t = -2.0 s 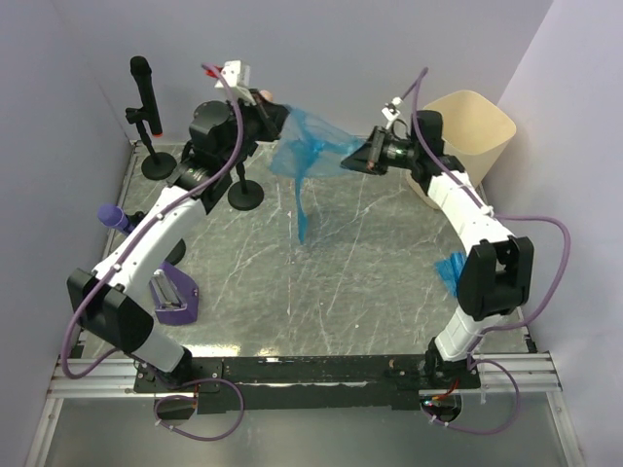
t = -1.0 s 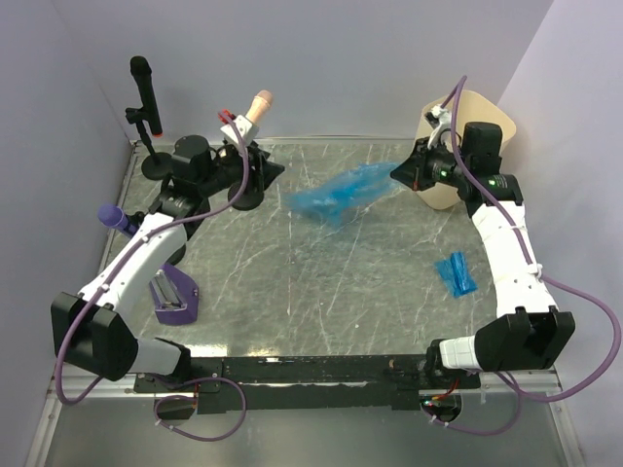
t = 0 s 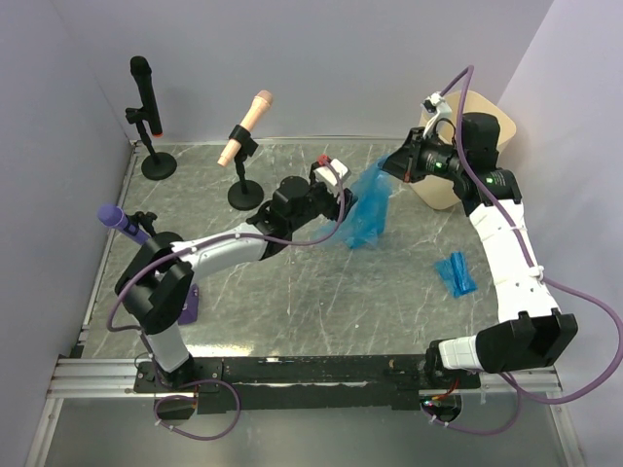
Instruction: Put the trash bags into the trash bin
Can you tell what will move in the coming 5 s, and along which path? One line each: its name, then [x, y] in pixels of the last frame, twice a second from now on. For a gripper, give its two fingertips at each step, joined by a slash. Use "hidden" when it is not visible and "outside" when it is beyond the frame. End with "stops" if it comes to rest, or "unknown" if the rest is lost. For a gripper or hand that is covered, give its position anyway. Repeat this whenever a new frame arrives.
unfolded blue trash bag: [365, 209] [362, 213] [343, 177] [327, 75] [326, 155] [331, 233] [343, 212] [347, 181] [338, 129] [325, 61] [316, 209]
robot's left gripper: [338, 181]/[356, 197] [341, 205]/[343, 208] [319, 171]/[319, 171] [283, 8]/[283, 8] [299, 222]/[299, 222] [304, 121]/[304, 121] [303, 13]/[303, 13] [305, 239]/[305, 239] [300, 126]/[300, 126] [296, 7]/[296, 7] [297, 232]/[297, 232]
robot's right gripper: [378, 164]/[378, 164] [384, 167]/[384, 167] [393, 178]/[393, 178] [383, 40]/[383, 40] [379, 242]/[379, 242] [387, 150]/[387, 150] [393, 55]/[393, 55] [381, 277]/[381, 277] [383, 162]/[383, 162] [385, 36]/[385, 36] [378, 273]/[378, 273]

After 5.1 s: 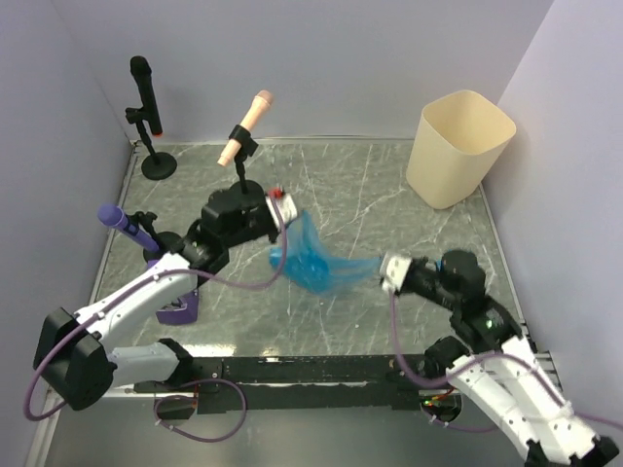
unfolded blue trash bag: [314, 262] [317, 141] [334, 140] [323, 232] [317, 134] [325, 103] [309, 264] [309, 163] [329, 71] [323, 258] [314, 186]
robot's left gripper: [304, 212]/[304, 212] [288, 94]/[288, 94] [323, 97]/[323, 97] [311, 208]/[311, 208] [285, 93]/[285, 93] [292, 58]/[292, 58] [306, 213]/[306, 213] [285, 98]/[285, 98] [310, 81]/[310, 81] [301, 218]/[301, 218] [298, 138]/[298, 138]
robot's right gripper: [378, 258]/[378, 258] [388, 115]/[388, 115] [368, 89]/[368, 89] [369, 238]/[369, 238] [386, 115]/[386, 115] [386, 57]/[386, 57] [364, 245]/[364, 245] [388, 118]/[388, 118] [373, 65]/[373, 65] [371, 243]/[371, 243] [383, 161]/[383, 161]

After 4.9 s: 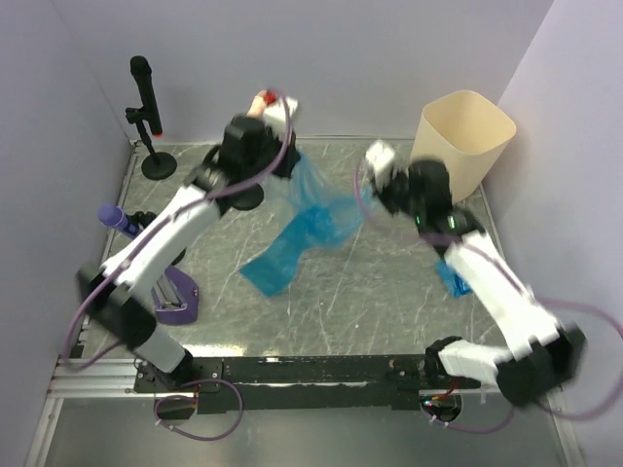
unfolded blue trash bag: [307, 223] [337, 61] [334, 104] [318, 227] [317, 222] [317, 203] [317, 184] [328, 91] [342, 237] [311, 219] [296, 179]
robot's left gripper: [299, 156]/[299, 156] [286, 19]/[287, 20] [305, 216]/[305, 216] [301, 189]/[301, 189] [276, 22]/[277, 22] [300, 234]/[300, 234] [295, 145]/[295, 145] [271, 18]/[271, 18] [298, 238]/[298, 238] [282, 174]/[282, 174] [273, 140]/[273, 140]
robot's right gripper: [378, 188]/[378, 188] [397, 22]/[397, 22] [372, 282]/[372, 282] [367, 221]/[367, 221] [378, 46]/[378, 46] [368, 278]/[368, 278] [373, 170]/[373, 170] [375, 44]/[375, 44] [364, 261]/[364, 261] [375, 215]/[384, 206] [361, 218]/[380, 214]

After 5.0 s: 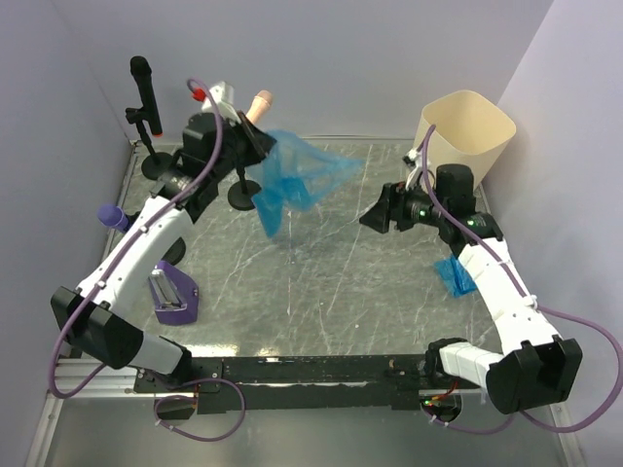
unfolded blue trash bag: [296, 179] [297, 165] [298, 159] [303, 155] [325, 85] [338, 72] [330, 207] [327, 149] [330, 48] [328, 117] [327, 173]
robot's left gripper: [273, 140]/[273, 140] [278, 129]/[278, 129] [282, 117]/[282, 117] [265, 143]/[265, 143] [274, 127]/[274, 127] [288, 75]/[288, 75] [285, 257]/[285, 257] [291, 118]/[291, 118] [292, 107]/[292, 107] [289, 249]/[289, 249] [269, 96]/[269, 96]
robot's right gripper: [361, 219]/[380, 214] [341, 188]/[353, 185] [335, 159]/[344, 159] [344, 193]/[344, 193] [370, 138]/[370, 138] [389, 73]/[389, 73] [379, 263]/[379, 263] [378, 119]/[378, 119] [380, 102]/[380, 102] [371, 251]/[371, 251] [394, 96]/[394, 96]

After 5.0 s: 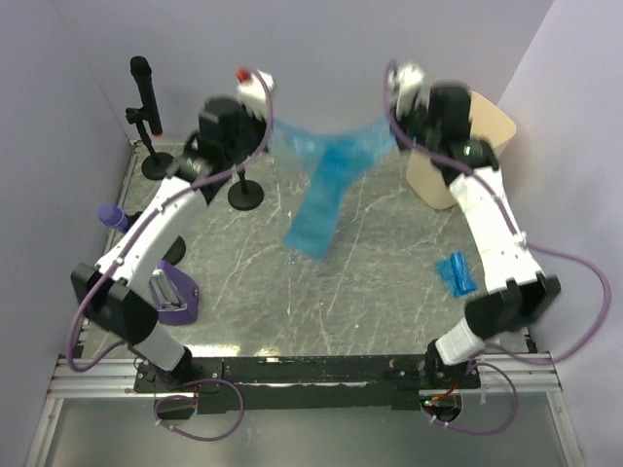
unfolded blue trash bag: [326, 175] [334, 152] [326, 251] [320, 133] [323, 107] [335, 240] [340, 210] [341, 199] [362, 211] [361, 208] [362, 196]
robot's left gripper: [273, 126]/[273, 126] [256, 33]/[256, 33] [285, 252]/[285, 252] [257, 144]/[257, 144] [281, 60]/[281, 60] [290, 258]/[290, 258] [263, 188]/[263, 188] [240, 154]/[265, 174] [318, 227]/[319, 255] [339, 210]/[346, 233] [327, 217]/[327, 217]
robot's right gripper: [391, 129]/[391, 129] [405, 40]/[405, 40] [371, 278]/[371, 278] [392, 155]/[392, 155] [366, 100]/[366, 100] [377, 254]/[377, 254] [413, 210]/[413, 210] [390, 201]/[390, 201] [377, 185]/[377, 185] [378, 179]/[378, 179] [408, 163]/[408, 163]

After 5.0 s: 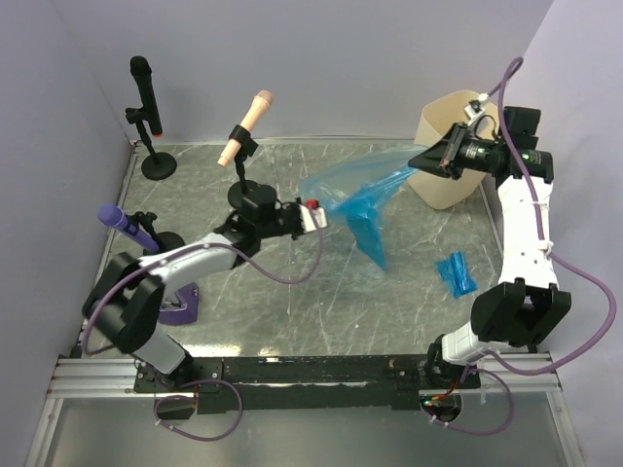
unfolded blue trash bag: [361, 196] [380, 208] [397, 217] [397, 216] [390, 220] [377, 188] [350, 67] [343, 27] [350, 42] [357, 58] [375, 226]
robot's left gripper: [327, 217]/[327, 217] [297, 255]/[297, 255] [289, 223]/[298, 249] [329, 177]/[345, 199] [354, 185]/[362, 208] [332, 190]/[332, 190] [292, 27]/[292, 27] [312, 187]/[312, 187] [308, 173]/[308, 173] [278, 40]/[278, 40] [296, 250]/[296, 250]
robot's right gripper: [408, 163]/[408, 163] [422, 167]/[422, 167] [421, 175]/[421, 175] [407, 182]/[407, 182] [408, 190]/[408, 190] [427, 198]/[427, 198] [422, 69]/[422, 69] [391, 164]/[391, 164] [393, 208]/[393, 208] [418, 68]/[418, 68] [391, 283]/[391, 283]

